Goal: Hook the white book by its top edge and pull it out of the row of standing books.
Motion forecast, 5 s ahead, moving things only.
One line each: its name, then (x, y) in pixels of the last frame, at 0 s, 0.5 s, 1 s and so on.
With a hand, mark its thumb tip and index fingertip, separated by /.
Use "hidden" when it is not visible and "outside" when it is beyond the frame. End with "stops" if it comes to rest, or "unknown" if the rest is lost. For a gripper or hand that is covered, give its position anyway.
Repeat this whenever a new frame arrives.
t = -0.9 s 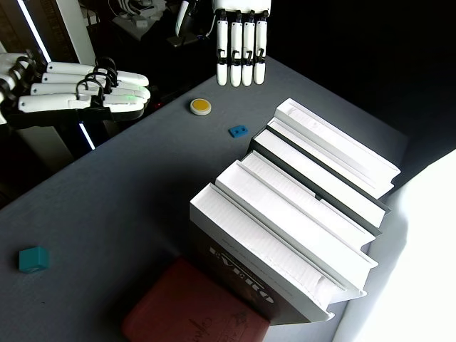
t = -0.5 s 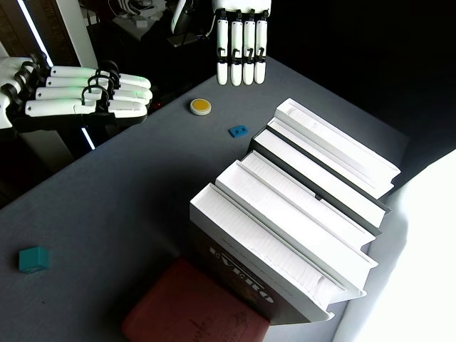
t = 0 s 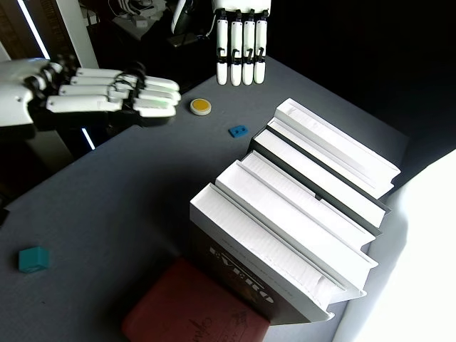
white hardcover book: (272, 247) (272, 247) (272, 247) (272, 247) (273, 247) (274, 247) (265, 238) (250, 223) (236, 209) (223, 203) (212, 204)
left robot hand: (91, 93)/(177, 87) (120, 116)/(211, 117) (144, 134)/(238, 141) (160, 146)/(254, 156) (175, 156)/(267, 168) (175, 156)/(265, 167) (149, 143)/(238, 159) (120, 127)/(205, 143) (100, 111)/(180, 130) (90, 105)/(167, 123) (82, 119)/(151, 143)

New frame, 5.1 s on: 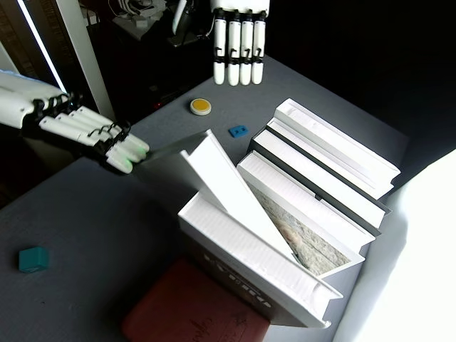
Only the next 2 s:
white hardcover book: (210, 204) (204, 209) (203, 217) stops
left robot hand: (80, 123)/(147, 148) (83, 135)/(142, 160) (86, 140)/(144, 164) (78, 118)/(140, 142) (74, 101)/(139, 125)

